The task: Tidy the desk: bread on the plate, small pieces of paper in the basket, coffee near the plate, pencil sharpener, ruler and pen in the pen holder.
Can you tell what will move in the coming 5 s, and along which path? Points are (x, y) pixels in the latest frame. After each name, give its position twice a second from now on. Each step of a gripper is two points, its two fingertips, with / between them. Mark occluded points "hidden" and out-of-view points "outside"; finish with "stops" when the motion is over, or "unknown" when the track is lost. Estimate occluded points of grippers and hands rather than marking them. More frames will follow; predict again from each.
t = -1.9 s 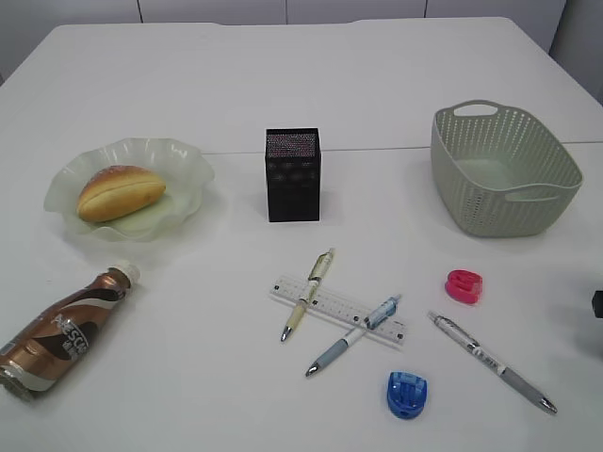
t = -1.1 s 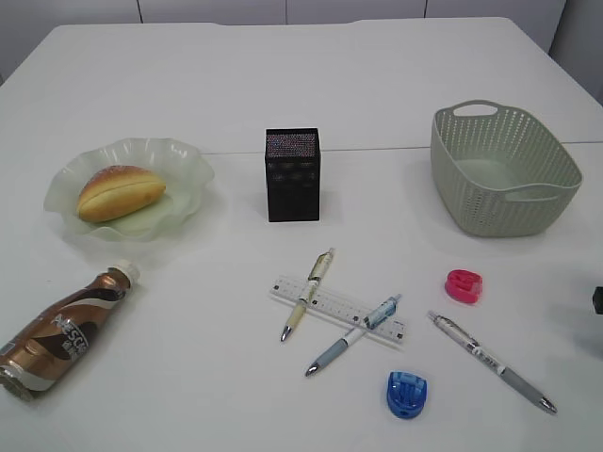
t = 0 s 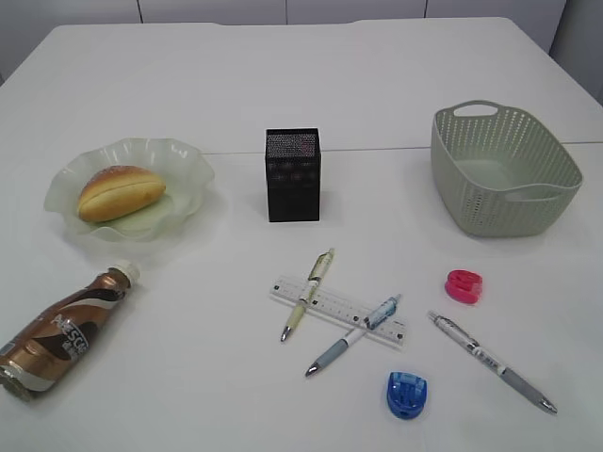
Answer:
small crumpled paper piece: hidden hidden (561, 71) (525, 119) hidden hidden hidden hidden hidden hidden hidden
robot's left gripper: outside outside outside outside outside outside outside outside outside outside/(25, 229) (17, 231)/(74, 246)
robot's right gripper: outside outside (557, 55)/(559, 55) (522, 116)/(524, 116) (498, 125)/(542, 121) (520, 53)/(571, 52) outside outside stops

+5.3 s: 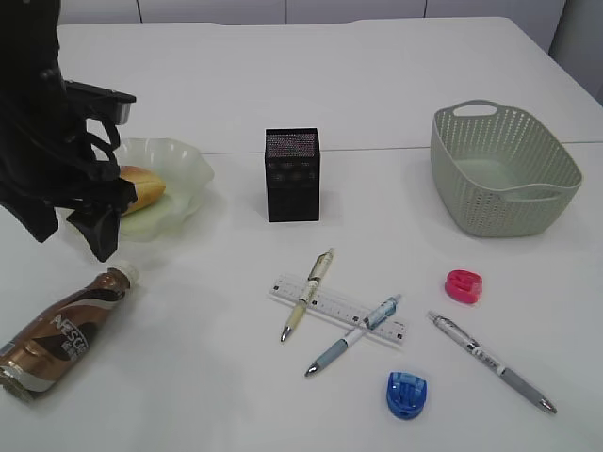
brown Nescafe coffee bottle: (66, 331) (66, 331) (65, 333) (64, 335) (62, 336) (62, 336) (59, 337) (62, 325) (55, 306) (29, 279) (1, 244)
robot's left gripper: (42, 231)/(95, 246) (45, 260)/(95, 277) (49, 292)/(97, 309) (54, 310)/(100, 327) (56, 313)/(101, 330) (56, 315)/(102, 332) (62, 317)/(94, 329) (67, 316)/(91, 325) (70, 267)/(98, 273) (7, 290)/(38, 293) outside

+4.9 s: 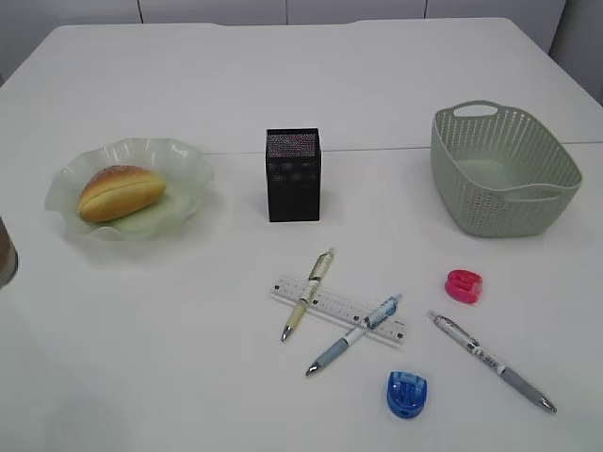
brown Nescafe coffee bottle: (0, 250) (4, 209) (16, 202) (17, 219) (24, 248) (27, 250) stops
robot's left gripper: outside outside outside/(6, 156) outside/(8, 178) outside/(24, 210) (7, 229)/(34, 225) (10, 230)/(40, 225) (8, 225)/(38, 220) (10, 230)/(40, 225) outside/(46, 221) outside/(44, 210)

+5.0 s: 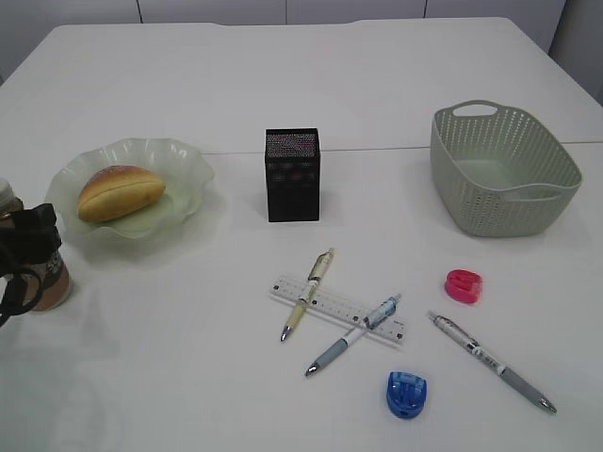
robot's left gripper: outside/(44, 210) outside/(49, 210) outside/(43, 205) outside/(9, 155) outside outside outside stops
robot's right gripper: outside outside outside outside outside outside outside outside outside (592, 298)/outside (466, 338)/(543, 349)

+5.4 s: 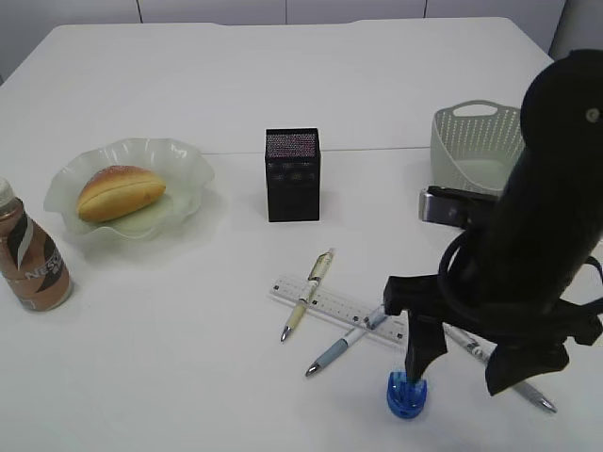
robot's right gripper: (418, 384)/(492, 394) (379, 351)/(446, 368) (373, 372)/(437, 395) (389, 384)/(453, 403) (381, 370)/(442, 389) (380, 379)/(440, 397) (381, 381)/(440, 399) (381, 383)/(441, 401) (381, 385)/(441, 403) (382, 389)/(441, 407) (382, 390)/(442, 408)

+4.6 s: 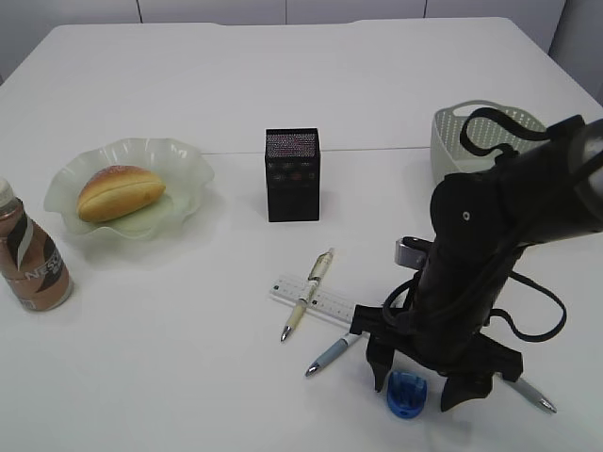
blue pencil sharpener: (407, 394) (407, 394) (407, 394) (413, 398) (421, 405) (420, 396) (397, 340) (361, 233) (326, 133) (307, 53) (306, 66)
robot's right gripper: (382, 389)/(441, 407) (383, 391)/(443, 409) (385, 393)/(445, 411) (393, 396)/(438, 409) (400, 402)/(437, 412) (405, 412)/(441, 414) (391, 382)/(420, 370) (349, 212)/(378, 203) (314, 86)/(343, 74) (292, 67)/(319, 58) (295, 77)/(320, 70)

